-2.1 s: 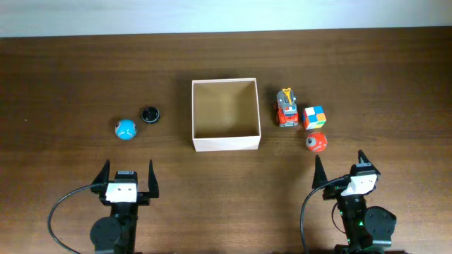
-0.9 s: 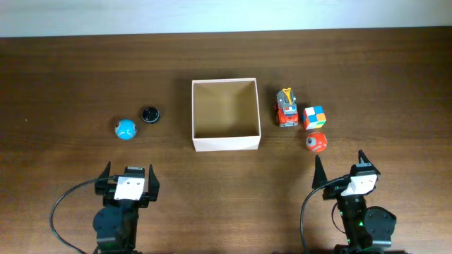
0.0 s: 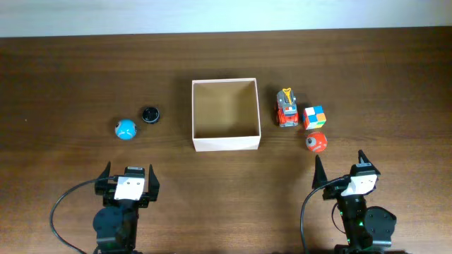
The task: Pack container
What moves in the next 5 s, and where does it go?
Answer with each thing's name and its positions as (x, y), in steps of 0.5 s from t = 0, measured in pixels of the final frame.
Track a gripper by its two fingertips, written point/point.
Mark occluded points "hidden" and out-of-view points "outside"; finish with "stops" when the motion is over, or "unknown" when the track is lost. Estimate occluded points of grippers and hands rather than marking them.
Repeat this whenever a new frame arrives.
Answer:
robot's right gripper: (318, 156)/(355, 152) (318, 156)/(355, 152) (310, 160)/(345, 153) (315, 136)/(352, 128) (298, 94)/(332, 88) (284, 108)/(316, 102) (279, 110)/(310, 104) (275, 102)/(306, 94) (270, 107)/(299, 99) (280, 103)/(309, 102) (274, 107)/(303, 105)

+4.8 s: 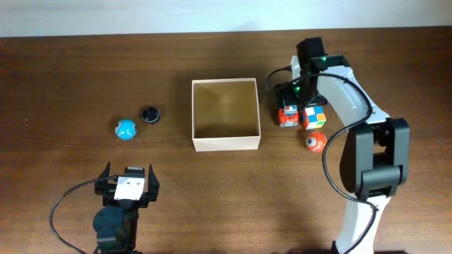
red and grey toy truck: (287, 108) (287, 108) (288, 107) (289, 107) (289, 107) (291, 107) (285, 90) (253, 95) (240, 101) (232, 105) (224, 108)
robot's right gripper: (277, 104)/(306, 102) (276, 108)/(302, 106) (279, 105)/(299, 103) (282, 99)/(297, 98) (282, 100)/(297, 99) (284, 101)/(294, 101) (282, 84)/(293, 83) (243, 89)/(255, 88) (225, 89)/(240, 87) (226, 99)/(240, 97) (227, 103)/(242, 101)

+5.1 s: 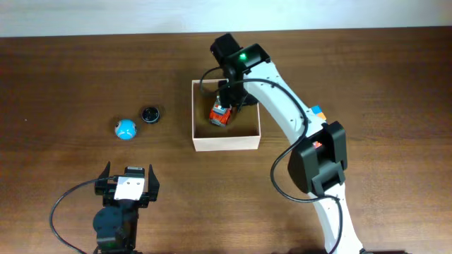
robot's right gripper: (228, 103)/(244, 101) (223, 74)/(253, 72) (274, 52)/(309, 56) (302, 68)/(336, 73) (314, 107)/(350, 111) (314, 128)/(348, 129) (312, 119)/(345, 118) (306, 118)/(336, 110) (302, 121)/(329, 111) (295, 125)/(321, 114) (302, 123)/(319, 116)

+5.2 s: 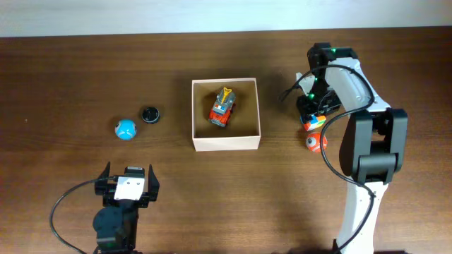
multicoloured puzzle cube: (313, 119) (314, 112) (311, 85) hidden (239, 131) stops
robot's right gripper: (305, 122)/(320, 117) (309, 113)/(320, 110) (268, 81)/(282, 74) (226, 100)/(239, 89) (235, 88)/(266, 71) (301, 67)/(345, 62) (309, 139)/(348, 135) (303, 135)/(338, 137) (299, 135)/(332, 140) (303, 140)/(334, 147) (302, 141)/(330, 147)

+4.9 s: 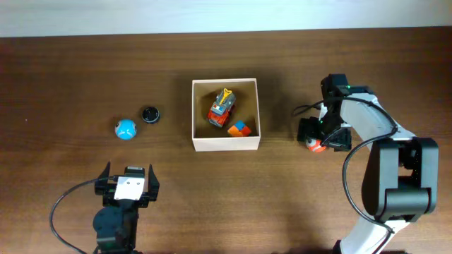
red ball with eye print: (316, 142) (317, 140) (307, 123) (259, 95) (253, 97) (247, 98) (243, 99) stops
robot's right gripper: (301, 142)/(332, 149) (309, 140)/(322, 143) (308, 111)/(322, 114) (242, 95)/(259, 93) (236, 100)/(256, 97) (263, 84)/(298, 86) (312, 78)/(355, 80) (332, 131)/(374, 137) (351, 131)/(390, 141) (347, 137)/(383, 147) (347, 136)/(383, 147)

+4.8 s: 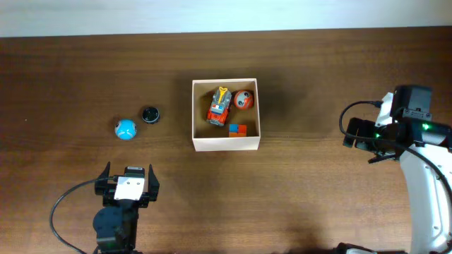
robot's left gripper: (111, 164)/(149, 167) (111, 164)/(149, 167) (111, 164)/(149, 167) (111, 164)/(149, 167) (111, 164)/(149, 167) (113, 163)/(151, 166) (103, 144)/(146, 149) (83, 60)/(129, 70) (85, 67)/(124, 70) (104, 119)/(139, 115) (106, 133)/(139, 128)

